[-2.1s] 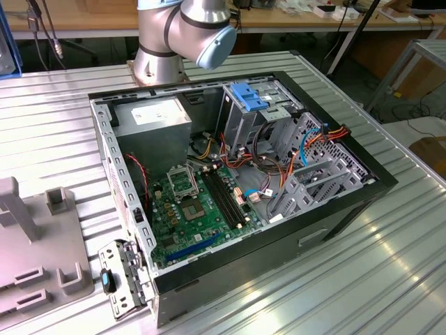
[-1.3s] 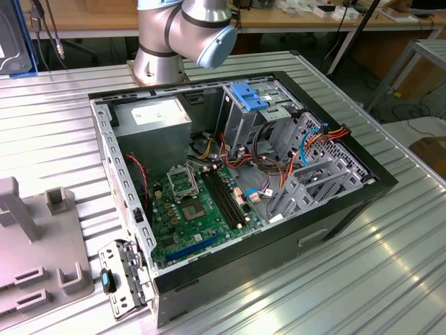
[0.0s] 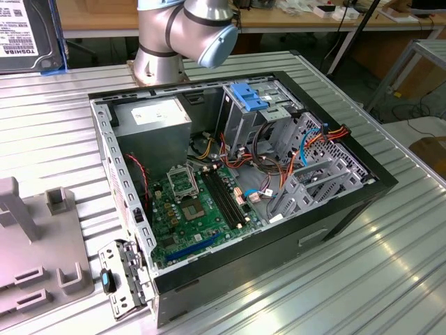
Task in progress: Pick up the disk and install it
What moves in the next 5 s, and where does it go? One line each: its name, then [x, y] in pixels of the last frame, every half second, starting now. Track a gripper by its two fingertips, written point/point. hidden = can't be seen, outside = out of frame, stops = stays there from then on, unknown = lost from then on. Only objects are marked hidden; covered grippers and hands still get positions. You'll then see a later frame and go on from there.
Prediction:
hard disk in blue caddy: [29, 33] [35, 33] [41, 32] [47, 31] [56, 30] [66, 29] [75, 28] [85, 28] [95, 28] [106, 27] [116, 27]

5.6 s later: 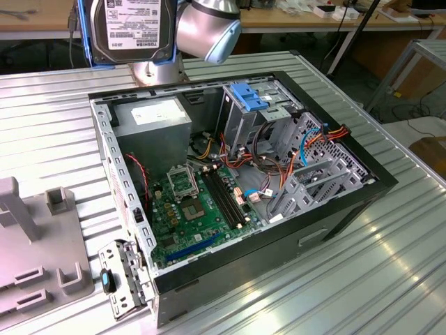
hard disk in blue caddy: [129, 27] [139, 27] [148, 27] [157, 27] [163, 28] [170, 28] [177, 29] [184, 30] [192, 31] [197, 32] [202, 33]

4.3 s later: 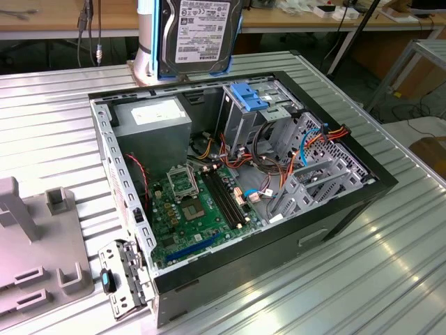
hard disk in blue caddy: [197, 32] [200, 33] [205, 34] [211, 36] [218, 37] [219, 37] stops

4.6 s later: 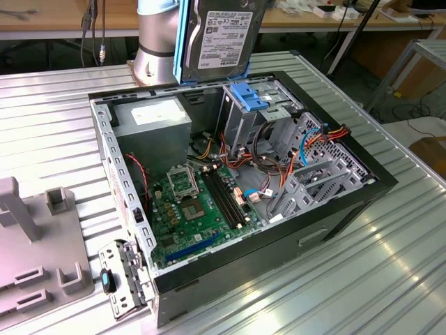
hard disk in blue caddy: [220, 37] [221, 35] [223, 35] [226, 36] [229, 38] [231, 40] [236, 38] [236, 38] [236, 38] [241, 40] [246, 42]
gripper: outside outside outside outside outside/[224, 0] outside/[227, 3] outside/[231, 2] outside/[232, 2] outside/[232, 2] outside/[232, 2] outside/[238, 7]

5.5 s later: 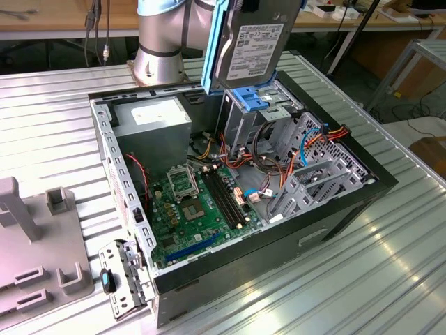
hard disk in blue caddy: [251, 43] [270, 43] [284, 50] [291, 53] [295, 55] [295, 55] [296, 56] [300, 60] [310, 67] [318, 71] [326, 75]
gripper: outside/[250, 9] outside/[269, 12] [272, 6]/[285, 18] [285, 16]/[299, 29] [285, 17]/[299, 29] [285, 17]/[299, 29] [285, 17]/[299, 29] [289, 21]/[304, 34] [301, 31]/[315, 45] [313, 37]/[328, 50] [324, 41]/[339, 54]

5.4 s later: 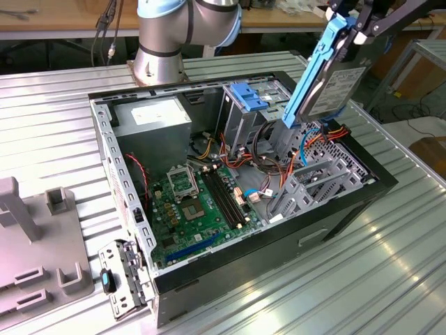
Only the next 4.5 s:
hard disk in blue caddy: [333, 77] [341, 86] [345, 93] [348, 100] [349, 103] [349, 103] [350, 105] [352, 109] [351, 117] [349, 123]
gripper: [333, 44]/[348, 57] [341, 52]/[356, 65] [346, 61]/[361, 74] [352, 70]/[367, 84] [352, 71]/[368, 84] [352, 71]/[368, 85] [353, 71]/[368, 85] [356, 76]/[371, 90] [354, 86]/[369, 99] [351, 93]/[366, 107]

